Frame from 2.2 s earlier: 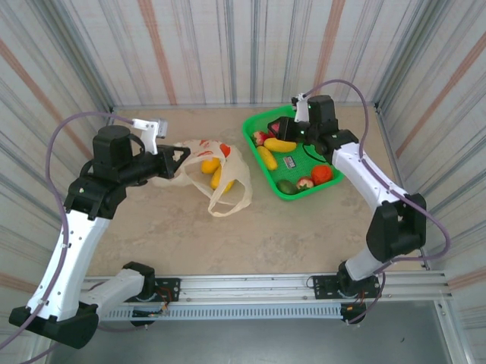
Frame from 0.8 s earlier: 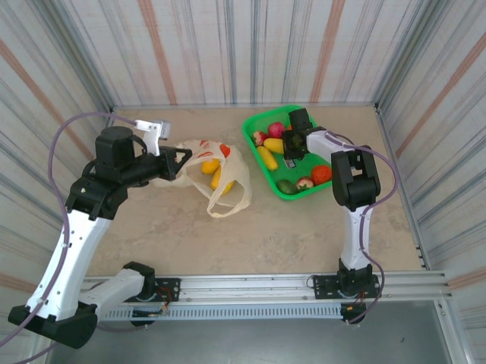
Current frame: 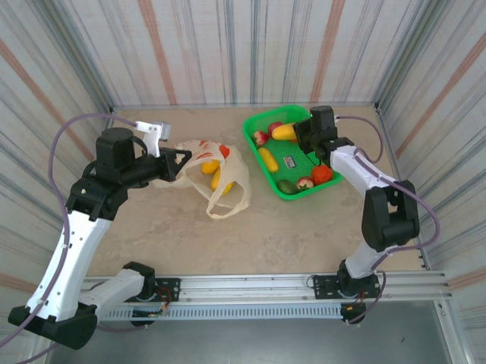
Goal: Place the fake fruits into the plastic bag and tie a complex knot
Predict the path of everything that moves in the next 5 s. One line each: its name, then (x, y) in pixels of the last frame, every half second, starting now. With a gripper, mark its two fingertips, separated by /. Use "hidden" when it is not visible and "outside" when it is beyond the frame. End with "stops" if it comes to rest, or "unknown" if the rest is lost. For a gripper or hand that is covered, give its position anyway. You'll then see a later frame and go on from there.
yellow mango: (288, 132) (231, 150) (210, 170) (208, 176) (206, 182) (208, 187) stops
long yellow fruit: (268, 159) (268, 159) (268, 159) (268, 159) (268, 159) (268, 159) (268, 159) (268, 157) (267, 155) (258, 149) (246, 152)
yellow banana bunch: (222, 180) (222, 181) hidden hidden (219, 192) stops
robot's right gripper: (295, 125)/(298, 135) (230, 142)/(239, 140) (205, 167)/(217, 160) (192, 172)/(211, 158) (199, 167)/(213, 157) (207, 167)/(214, 159) (269, 143)/(280, 144) (269, 163)/(283, 167) (268, 161)/(278, 164) (272, 158)/(279, 160) (248, 167)/(254, 164)

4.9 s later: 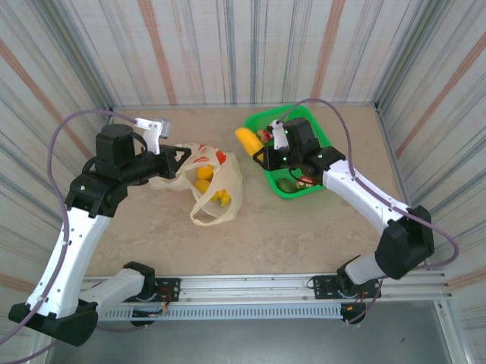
long yellow fruit: (251, 144) (226, 184) (198, 171) (193, 172) (188, 173) (183, 174) (179, 180) stops
orange fruit: (321, 174) (321, 174) (321, 174) (321, 174) (321, 174) (321, 174) (321, 174) (319, 173) (318, 167) (272, 153) (223, 180)
yellow banana bunch: (220, 193) (220, 193) (219, 194) (221, 194) (224, 193) (227, 193) stops
robot's right gripper: (255, 157)/(262, 156) (237, 198)/(242, 192) (205, 183)/(212, 179) (189, 180)/(204, 174) (216, 169)/(226, 165) (288, 150)/(304, 152) (314, 165)/(334, 168) (311, 168)/(331, 172) (310, 163)/(327, 168) (277, 138)/(295, 140) (217, 184)/(230, 175)

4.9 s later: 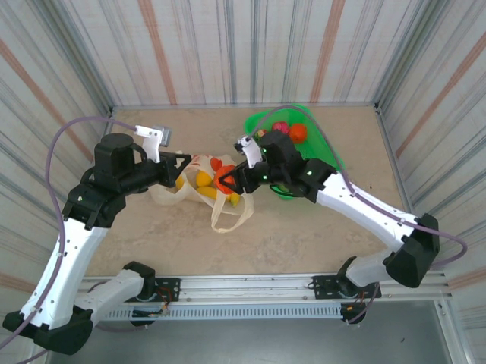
orange fruit: (227, 179) (205, 184) (195, 182) (189, 181) hidden (175, 187) stops
orange fruit: (298, 133) (298, 133) (298, 133) (298, 133) (298, 133) (298, 133) (298, 133) (297, 133) (300, 137) (263, 150) (217, 175)
robot's right gripper: (221, 180)/(235, 171) (198, 185)/(212, 176) (183, 182)/(203, 172) (193, 181)/(206, 174) (219, 175)/(229, 168) (277, 140)/(294, 142) (291, 132)/(308, 138) (288, 127)/(306, 132) (293, 133)/(307, 137) (268, 136)/(283, 136) (211, 185)/(219, 178)

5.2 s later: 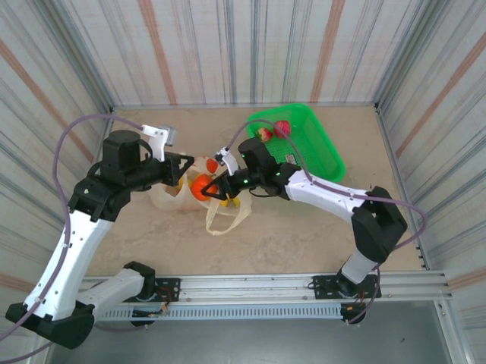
orange fruit: (203, 187) (198, 184) (196, 182) stops
pinkish red round fruit: (282, 129) (282, 129) (282, 129) (282, 129) (282, 129) (284, 132) (286, 134) (284, 134) (254, 145) (210, 180) (197, 184)
robot's right gripper: (203, 192)/(211, 186) (190, 183)/(209, 174) (194, 182)/(214, 173) (229, 159)/(243, 154) (274, 132)/(295, 136) (273, 124)/(295, 128) (278, 124)/(291, 127) (283, 129)/(295, 132) (244, 141)/(253, 139) (206, 183)/(214, 178) (184, 184)/(200, 176)

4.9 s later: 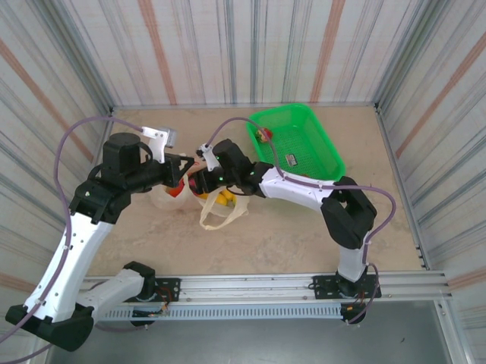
translucent plastic bag: (201, 189) (203, 190) (203, 190) (204, 190) (204, 190) (204, 190) (203, 188) (202, 181) (208, 175) (233, 192) (233, 194)
green plastic basket: (295, 150) (295, 150) (295, 150) (296, 149) (304, 142) (308, 137) stops
yellow mango: (210, 196) (210, 196) (210, 196) (210, 197) (210, 197) (210, 198) (211, 197) (212, 193) (213, 190) (249, 239) (239, 230)
long yellow fruit: hidden (185, 183) (184, 183) hidden hidden hidden hidden hidden (172, 180) hidden hidden
orange fruit: (175, 188) (174, 188) (173, 189) (172, 191) (173, 193) (173, 194) (171, 192) (169, 189) (167, 186) (210, 243) (200, 229)
pinkish red round fruit: (197, 184) hidden hidden hidden hidden (196, 198) (194, 198) (192, 197) (194, 200) (222, 228) (212, 230)
red and cream strawberry: (303, 181) hidden (303, 181) hidden hidden (331, 158) (331, 158) hidden hidden hidden hidden
dark green avocado: hidden hidden (286, 184) hidden hidden hidden (317, 168) hidden hidden (317, 168) (317, 168)
yellow lemon: hidden hidden (203, 180) (203, 180) (203, 181) (203, 181) (204, 180) (206, 176) (216, 177) hidden hidden
yellow banana bunch: (228, 195) (229, 196) (230, 196) (231, 197) (231, 197) (232, 198) (231, 193) (230, 184) (234, 178) (268, 215) (261, 233)
robot's left gripper: (193, 161)/(193, 161) (192, 161)/(192, 161) (190, 164)/(190, 164) (190, 166)/(190, 166) (191, 167)/(191, 167) (190, 168)/(190, 168) (187, 168)/(187, 168) (186, 169)/(186, 169) (183, 142)/(183, 142) (188, 126)/(188, 126) (210, 127)/(210, 127)
robot's right gripper: (185, 184)/(199, 177) (203, 179)/(214, 172) (254, 169)/(260, 168) (268, 195)/(270, 195) (269, 170)/(280, 167) (234, 226)/(230, 204) (226, 240)/(222, 225) (216, 224)/(216, 222) (251, 139)/(251, 139) (276, 123)/(276, 123) (272, 130)/(272, 130)

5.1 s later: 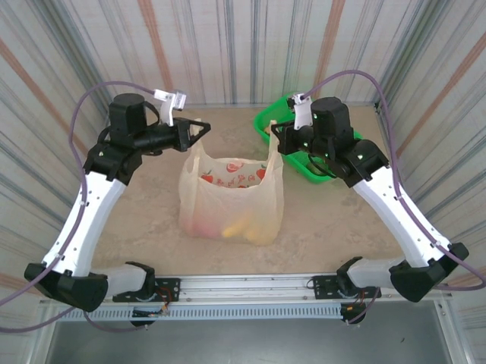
translucent plastic bag: (232, 193) (238, 177) (241, 181) (245, 184) stops
yellow mango: (236, 228) (251, 210) (232, 201) (232, 203) (233, 203) hidden (230, 199) stops
pinkish red round fruit: (208, 228) (221, 217) (226, 216) (229, 215) (231, 215) (232, 213) (229, 215) stops
yellow banana bunch: (257, 235) (267, 174) (263, 171) stops
robot's left gripper: (209, 128)/(209, 128) (210, 130)/(210, 130) (207, 138)/(217, 148) (213, 159)/(224, 184) (251, 189)/(252, 217) (257, 197)/(257, 197) (230, 162)/(230, 162) (227, 158)/(227, 158) (228, 159)/(228, 159) stops
robot's right gripper: (273, 129)/(273, 129) (271, 119)/(271, 119) (261, 126)/(261, 126) (264, 128)/(264, 128) (263, 128)/(263, 128) (267, 127)/(267, 127) (270, 123)/(282, 121) (234, 144)/(246, 141) (227, 150)/(241, 146) (234, 148)/(249, 152) (223, 156)/(235, 158)

